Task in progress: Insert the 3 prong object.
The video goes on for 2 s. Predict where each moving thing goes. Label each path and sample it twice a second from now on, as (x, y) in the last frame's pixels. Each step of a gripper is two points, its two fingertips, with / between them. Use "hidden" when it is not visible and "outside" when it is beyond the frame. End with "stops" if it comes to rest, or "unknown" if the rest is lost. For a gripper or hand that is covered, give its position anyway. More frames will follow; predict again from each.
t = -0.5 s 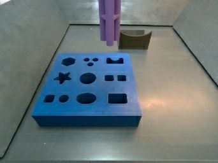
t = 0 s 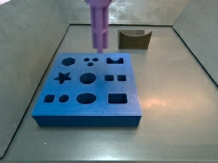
purple three-prong peg: (99, 15) (95, 21) (91, 27) (87, 34) (88, 43)
robot gripper: outside outside outside (73, 26)/(99, 25) (75, 37)/(100, 36)

